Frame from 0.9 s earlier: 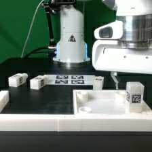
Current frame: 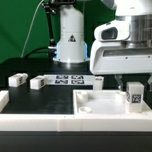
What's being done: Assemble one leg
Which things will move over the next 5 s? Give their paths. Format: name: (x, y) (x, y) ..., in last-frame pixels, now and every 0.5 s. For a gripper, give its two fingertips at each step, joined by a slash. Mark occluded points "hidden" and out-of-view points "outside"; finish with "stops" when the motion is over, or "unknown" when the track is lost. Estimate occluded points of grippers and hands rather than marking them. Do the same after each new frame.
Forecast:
gripper: (126, 91)/(145, 90) (127, 90)/(140, 91) (129, 89)/(139, 92) (132, 89)/(137, 93) (133, 88)/(137, 94) (128, 87)/(143, 96) (122, 89)/(148, 94) (120, 91)/(150, 92) (126, 92)/(142, 92) (128, 92)/(141, 93) (128, 91)/(139, 94)

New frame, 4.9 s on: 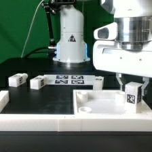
white table leg with tags: (133, 98) (134, 98) (134, 98) (135, 98) (135, 98) (134, 98) (133, 97) (126, 97) (118, 97) (111, 97) (107, 97)
white square tabletop: (109, 104) (109, 104) (109, 104) (109, 104) (109, 104) (109, 104) (108, 103) (103, 102) (95, 101) (93, 101) (91, 101)
gripper: (128, 91)/(139, 94) (131, 91)/(137, 94) (131, 90)/(136, 95) (124, 90)/(145, 96) (120, 91)/(149, 94) (119, 93)/(148, 93) (127, 93)/(140, 93) (120, 92)/(133, 94) (111, 90)/(121, 94) (103, 88)/(109, 93) (98, 86)/(108, 95)

